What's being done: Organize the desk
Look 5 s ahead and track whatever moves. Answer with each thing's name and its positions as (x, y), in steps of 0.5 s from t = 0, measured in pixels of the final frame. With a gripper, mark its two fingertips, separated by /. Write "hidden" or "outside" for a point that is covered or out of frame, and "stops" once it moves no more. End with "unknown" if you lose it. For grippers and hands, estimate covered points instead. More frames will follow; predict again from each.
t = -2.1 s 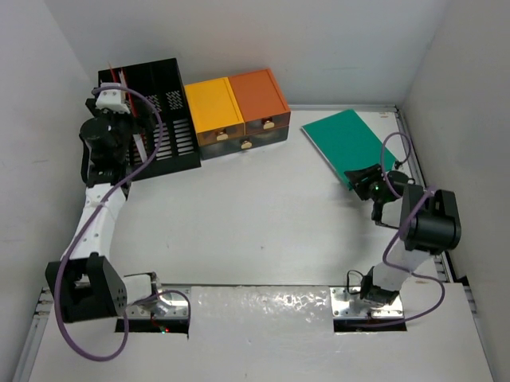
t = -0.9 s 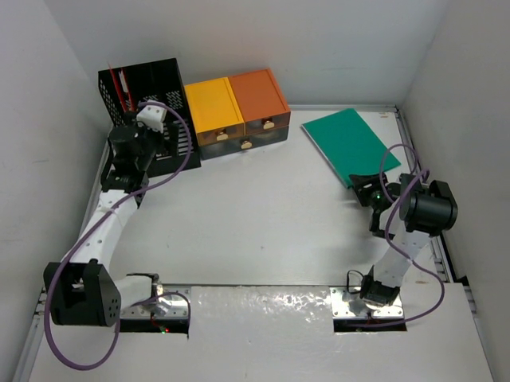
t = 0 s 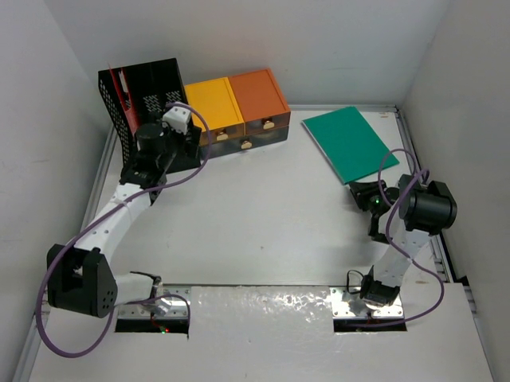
green folder: (349, 144) (349, 144) (349, 144) (349, 144) (348, 143) (349, 150) (347, 160) (340, 173) (337, 175) (322, 170) (294, 177)
robot's left gripper: (171, 125)/(197, 135) (171, 125)/(198, 136) (171, 127)/(198, 138) (173, 126)/(199, 137) (177, 123)/(202, 134) (254, 160)/(262, 188) (299, 181)/(295, 208) (308, 178)/(307, 204) (314, 192)/(314, 194) (306, 185)/(307, 188) (301, 183)/(302, 185)
robot's right gripper: (350, 183)/(352, 188) (351, 179)/(352, 185) (351, 175)/(352, 181) (349, 171)/(350, 177) (344, 169)/(344, 169) (346, 170)/(347, 170) (341, 186)/(341, 186) (336, 196)/(336, 197) (344, 192)/(344, 193) (371, 156)/(392, 168) (358, 167)/(382, 177)

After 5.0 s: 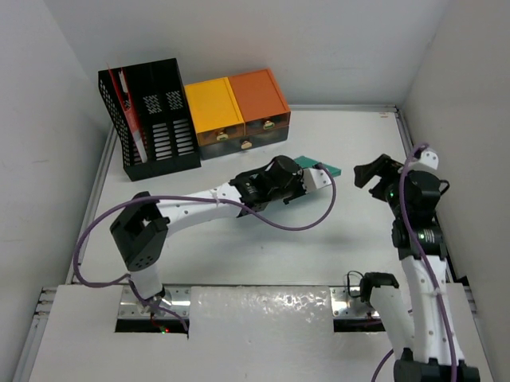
green folder: (293, 177) (279, 177) (279, 177) (277, 175) (285, 186) (292, 157) (248, 123) (199, 88) (172, 83) (161, 86) (162, 77)
robot's left gripper: (301, 183)/(302, 185) (299, 194)/(299, 195) (298, 195)/(299, 197) (297, 194)/(298, 196) (287, 180)/(295, 209) (196, 121)/(223, 144) (100, 111)/(138, 118) (99, 101)/(136, 105) (101, 107)/(127, 110) (105, 107)/(107, 107) (103, 108)/(105, 108)
robot's right gripper: (358, 167)/(382, 177) (329, 194)/(343, 208) (311, 191)/(322, 206) (297, 178)/(302, 188) (301, 185)/(302, 186) (317, 158)/(319, 158) (271, 129)/(272, 128) (215, 93)/(217, 92) (179, 94)/(180, 94) (176, 105)/(178, 104) (179, 97)/(181, 96)

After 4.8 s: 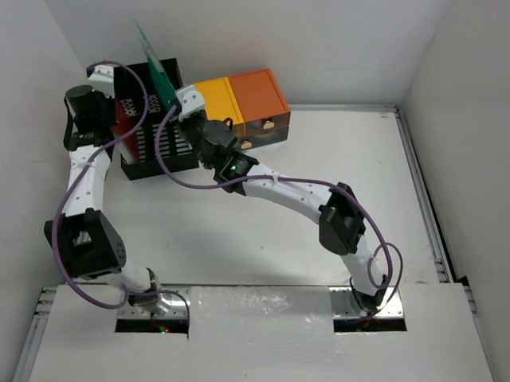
green folder: (161, 81) (164, 71) (162, 85) (165, 94) (163, 83) (166, 85) (169, 95) (173, 105) (178, 106) stops
robot's left gripper: (102, 107)/(104, 107) (105, 108)/(107, 108) (107, 108)/(109, 108) (107, 108)/(109, 108) (107, 108)/(109, 108) (107, 108)/(109, 109) (107, 108)/(109, 109) (108, 108)/(110, 109) (106, 113)/(115, 115) (103, 121)/(123, 124) (92, 108)/(128, 117)
robot's right gripper: (175, 100)/(177, 99) (177, 93)/(179, 92) (170, 101)/(172, 101) (178, 114)/(180, 113) (167, 100)/(169, 99) (169, 104)/(171, 104) (180, 109)/(182, 109) (177, 121)/(179, 120) (168, 135)/(192, 127) (161, 114)/(190, 102) (277, 130)/(308, 124)

